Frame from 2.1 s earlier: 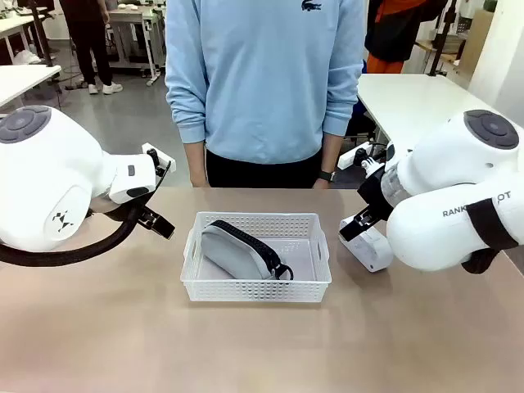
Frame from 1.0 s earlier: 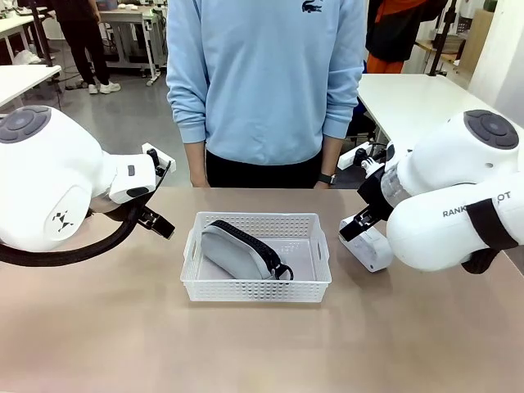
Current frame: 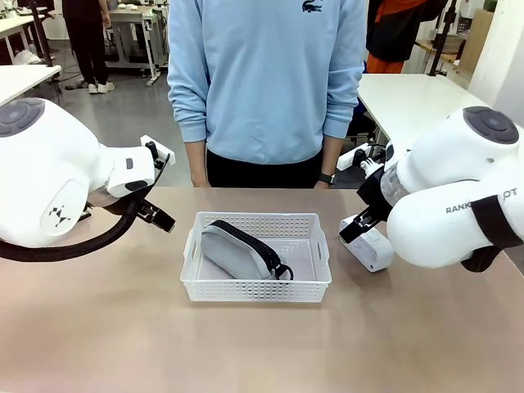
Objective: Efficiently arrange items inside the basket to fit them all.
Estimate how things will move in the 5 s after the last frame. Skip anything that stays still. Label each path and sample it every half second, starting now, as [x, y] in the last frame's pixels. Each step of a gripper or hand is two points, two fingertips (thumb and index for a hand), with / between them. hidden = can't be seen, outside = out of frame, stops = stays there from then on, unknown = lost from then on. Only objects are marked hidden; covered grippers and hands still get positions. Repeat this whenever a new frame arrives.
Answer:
gray pouch with black zipper: [241, 252] [241, 252] [241, 252] [258, 250] [275, 248] [292, 246] [295, 253] stops
left gripper: [171, 228]/[135, 215] [100, 199]/[68, 203] [29, 170]/[0, 190] outside outside outside outside outside outside outside outside
right gripper: [343, 240]/[382, 231] [414, 214]/[440, 216] [485, 188]/[499, 201] outside outside outside outside outside outside outside [415, 195]/[450, 200]
hand on the left: [214, 196]/[207, 206] [214, 195]/[208, 206] [215, 195]/[209, 205] [241, 196]/[232, 209] [267, 197]/[256, 212] [293, 198]/[279, 215] [292, 207]/[278, 228] [212, 175]/[205, 181] [202, 196]/[196, 207] [190, 197]/[184, 207] [189, 197]/[184, 207]
hand on the right: [311, 198]/[316, 209] [312, 196]/[317, 206] [312, 194]/[318, 204] [303, 209]/[313, 217] [294, 223]/[308, 231] [286, 237]/[303, 244] [290, 242]/[309, 249] [296, 171]/[304, 177] [292, 195]/[297, 205] [296, 193]/[302, 203] [297, 195]/[303, 204]

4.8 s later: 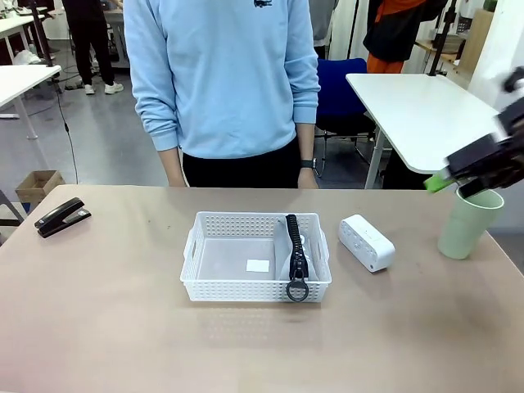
right gripper: [427, 188]/[461, 196] [396, 207]/[433, 206] [381, 204]/[420, 204] [365, 201]/[407, 203] [354, 205]/[397, 206] [351, 219]/[391, 219] [350, 231]/[386, 225] [348, 242]/[381, 232] [348, 247]/[379, 235] [351, 250]/[377, 237] [354, 251]/[374, 238]
hand on the left: [188, 197]/[183, 208] [191, 196]/[185, 206] [203, 195]/[197, 206] [215, 195]/[209, 206] stops
hand on the right: [297, 193]/[304, 203] [297, 196]/[303, 206] [305, 196]/[310, 206] [312, 196]/[318, 206] stops

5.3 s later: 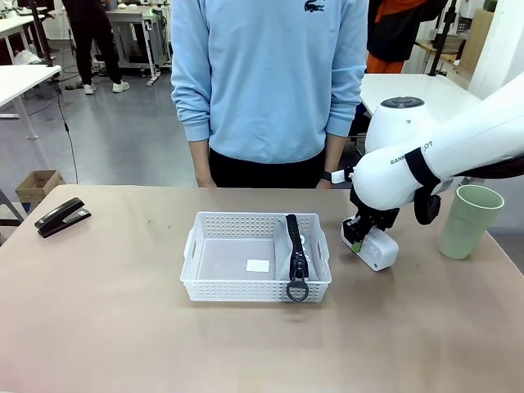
white power strip: [370, 243] [385, 229] [427, 226] [439, 233] [386, 217] [299, 216] [247, 222] [241, 239] [243, 249] [244, 253] [244, 253]
right gripper: [355, 251]/[374, 238] [368, 236]/[390, 223] [405, 230]/[429, 218] [415, 238]/[440, 225] [366, 223]/[389, 210] [282, 227]/[302, 212] [234, 236]/[249, 220] [229, 252]/[244, 237] [233, 262]/[247, 245] [234, 266]/[248, 249] [236, 252]/[255, 231]

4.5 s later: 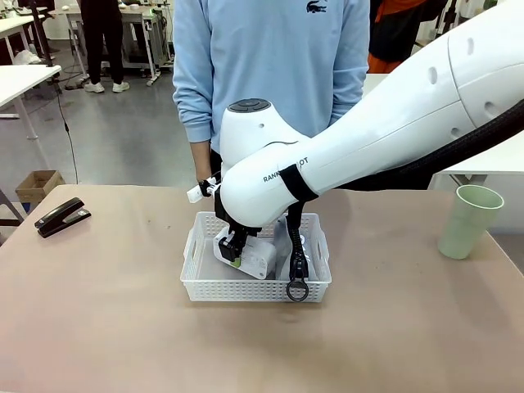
white power strip: [244, 253] [244, 253] [243, 254] [243, 254] [243, 254] [240, 261] [234, 276] stops
right gripper: [234, 266]/[248, 249] [236, 252]/[255, 231] [238, 238]/[262, 212] [331, 203]/[352, 200] [460, 182]/[469, 209] [519, 196]/[513, 236] stops
hand on the left: [219, 196]/[213, 206] [219, 196]/[213, 206] [219, 196]/[213, 206] [218, 187]/[212, 196] [222, 185]/[216, 195] [231, 229]/[223, 249] [224, 253]/[219, 278] [206, 210]/[199, 222] [194, 185]/[186, 190] [192, 196]/[185, 206] [188, 197]/[182, 208]
hand on the right: outside outside [315, 197]/[321, 207] [312, 186]/[318, 195] [292, 185]/[297, 194] [242, 237]/[247, 252] [244, 253]/[242, 276] [275, 205]/[277, 217] [297, 180]/[303, 187] [297, 196]/[303, 206] [298, 196]/[304, 206]

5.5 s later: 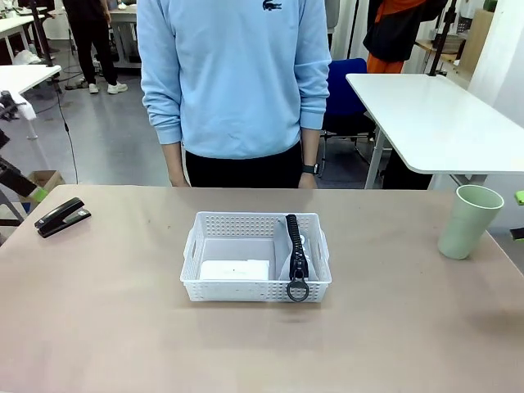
left gripper: [44, 197]/[22, 192] [48, 199]/[20, 190] [52, 205]/[22, 196] [61, 207]/[30, 196] [64, 212]/[39, 198] [55, 218]/[41, 202] [49, 222]/[37, 205] [56, 228]/[45, 209] [63, 233]/[51, 212] [65, 231]/[54, 213] [63, 228]/[57, 217]
hand on the left: [192, 196]/[186, 206] [201, 195]/[195, 205] [197, 194]/[190, 205] [204, 195]/[197, 205] [215, 195]/[207, 205] [226, 195]/[219, 206] stops
hand on the right: [296, 195]/[302, 205] [295, 194]/[300, 204] [292, 193]/[298, 203] [301, 194]/[307, 204] [312, 196]/[318, 206] [323, 198]/[328, 207] [326, 198]/[331, 208] [325, 198]/[330, 208] stops

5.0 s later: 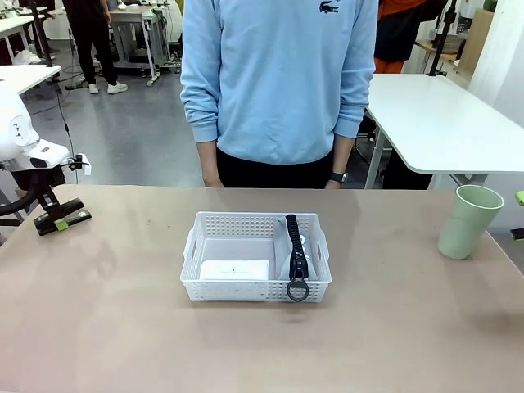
black stapler: [61, 217] [53, 213] [25, 218] [3, 230] [0, 235] [6, 230] [71, 200] [166, 189] [172, 193] [200, 208] [227, 223]
left gripper: [63, 228]/[57, 217] [54, 226]/[49, 214] [24, 234]/[19, 221] outside outside outside [66, 221]/[64, 208] [162, 207]/[161, 195] [168, 212]/[166, 200] [196, 225]/[194, 214] [224, 239]/[222, 227]

